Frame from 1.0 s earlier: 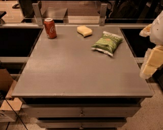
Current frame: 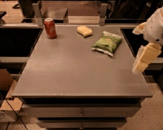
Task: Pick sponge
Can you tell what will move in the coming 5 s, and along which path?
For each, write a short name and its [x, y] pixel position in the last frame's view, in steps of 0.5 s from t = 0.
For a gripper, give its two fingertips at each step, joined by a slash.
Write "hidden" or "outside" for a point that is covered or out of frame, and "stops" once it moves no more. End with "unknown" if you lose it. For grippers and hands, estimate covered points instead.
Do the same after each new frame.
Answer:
yellow sponge: [85, 31] [85, 31] [85, 31] [85, 31] [85, 31] [85, 31] [85, 31] [85, 31] [85, 31] [84, 31] [80, 31]
robot gripper: [135, 72]/[133, 32] [123, 63]/[124, 28] [111, 56]/[114, 27] [106, 55]/[109, 29] [100, 51]/[105, 28] [93, 47]/[101, 26] [87, 43]/[97, 23] [81, 41]/[93, 25] [77, 39]/[89, 27] [76, 37]/[86, 28] [78, 36]/[84, 30]

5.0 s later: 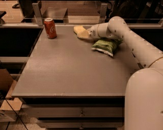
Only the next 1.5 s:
yellow sponge: [80, 31] [80, 29] [78, 23] [76, 18]
robot gripper: [78, 36]/[84, 30] [79, 33]/[83, 27] [78, 27]/[82, 22] [77, 23]/[82, 17]

